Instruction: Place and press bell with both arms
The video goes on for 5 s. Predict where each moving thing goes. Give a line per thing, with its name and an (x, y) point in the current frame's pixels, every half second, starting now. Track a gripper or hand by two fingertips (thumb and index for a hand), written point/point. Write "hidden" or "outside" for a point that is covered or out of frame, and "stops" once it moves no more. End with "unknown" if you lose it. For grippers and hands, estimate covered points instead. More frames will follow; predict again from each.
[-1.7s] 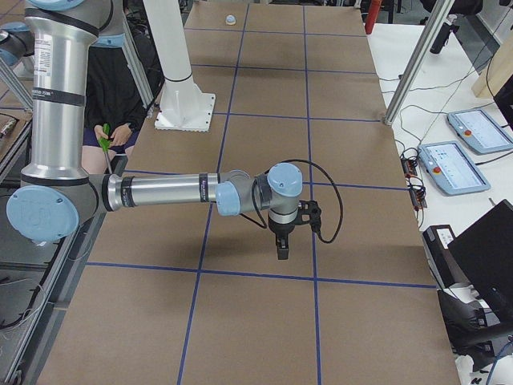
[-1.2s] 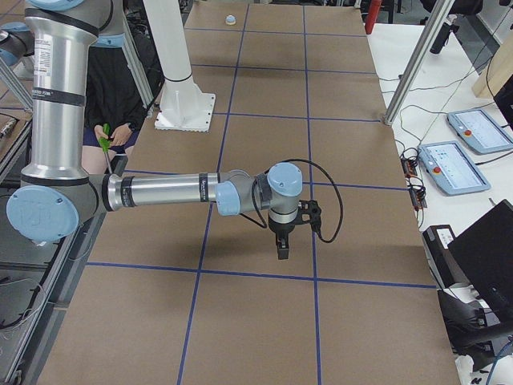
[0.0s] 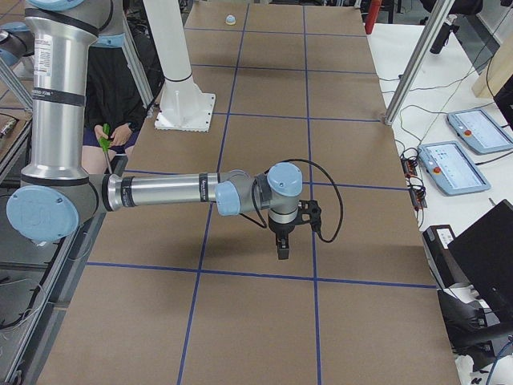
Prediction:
robot's left gripper: outside outside/(268, 2) (258, 7)/(253, 13) (243, 8)/(238, 14) (235, 11)/(230, 17) (231, 12)/(225, 18) (230, 14)/(224, 19) (230, 17)/(225, 22) stops

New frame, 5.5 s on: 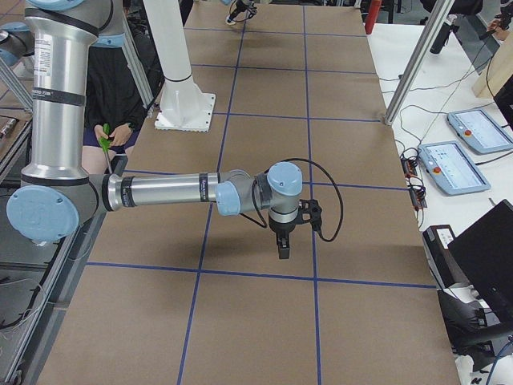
small blue and white bell: (231, 20) (231, 20) (231, 20) (232, 21) (235, 22) (238, 24) (252, 34) (267, 44) (280, 59) (290, 87) (290, 103)
hand on the right: (111, 137)/(108, 146) (110, 136)/(109, 147) (109, 135)/(110, 147) (108, 136)/(110, 149) (106, 143)/(109, 153) (104, 150)/(108, 158) (104, 147)/(108, 156) (104, 144)/(108, 153) stops
robot's left gripper: (229, 19)/(224, 24) (228, 20)/(224, 24) (228, 21)/(224, 24) (228, 21)/(224, 25) (231, 22)/(226, 26) (235, 25)/(231, 28) (247, 29)/(243, 33) (264, 38)/(260, 42) (278, 57)/(277, 63) (288, 84)/(288, 92) (290, 103)/(291, 111)

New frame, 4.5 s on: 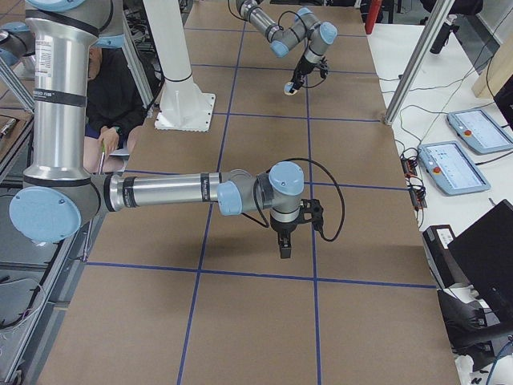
small blue and white bell: (290, 89) (290, 104) (290, 112) (290, 116) hidden hidden hidden hidden (289, 118) stops
hand on the left: (105, 136)/(100, 142) outside outside outside outside outside (107, 115)/(104, 119) stops
hand on the right: (99, 142)/(104, 155) (100, 144)/(105, 155) (100, 144)/(106, 154) (101, 144)/(106, 153) outside outside outside outside (126, 148)/(119, 156) stops
robot's left gripper: (288, 86)/(288, 93) (290, 104)/(291, 112) (288, 107)/(287, 118) (293, 103)/(293, 115) (304, 83)/(304, 93) (310, 46)/(307, 54) (296, 14)/(292, 21) outside outside outside outside
robot's right gripper: (281, 229)/(284, 255) (281, 230)/(284, 255) (281, 230)/(284, 255) (283, 227)/(286, 253) (294, 204)/(297, 228) (308, 165)/(314, 188) (308, 133)/(313, 153) (302, 107)/(306, 123) (292, 99)/(295, 112) (293, 103)/(293, 106) (294, 109)/(294, 109)

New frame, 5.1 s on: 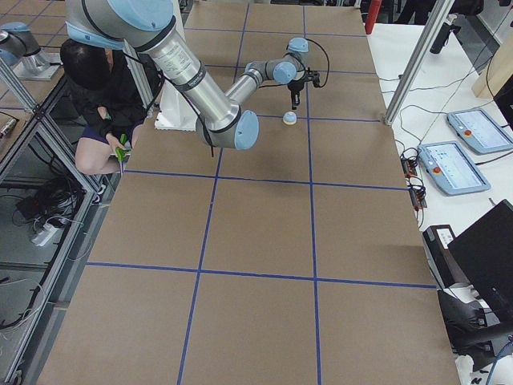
robot's right gripper: (293, 110)/(293, 110) (292, 111)/(292, 111) (289, 113)/(289, 113) (289, 114)/(289, 114) (295, 108)/(295, 108) (308, 107)/(309, 114) (323, 121)/(327, 137) (329, 155)/(337, 175) (307, 212)/(314, 237) (277, 244)/(281, 273) (279, 238)/(280, 267)

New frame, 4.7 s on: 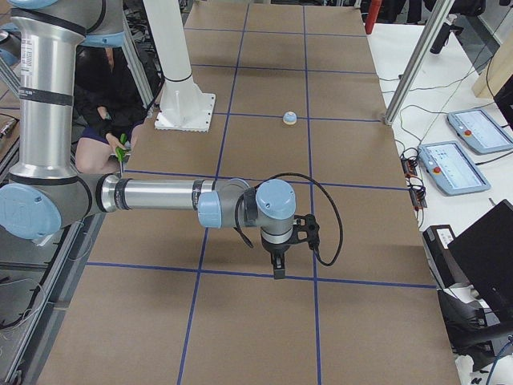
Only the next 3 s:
robot's right gripper: (276, 244)/(279, 273) (280, 236)/(281, 264) stops

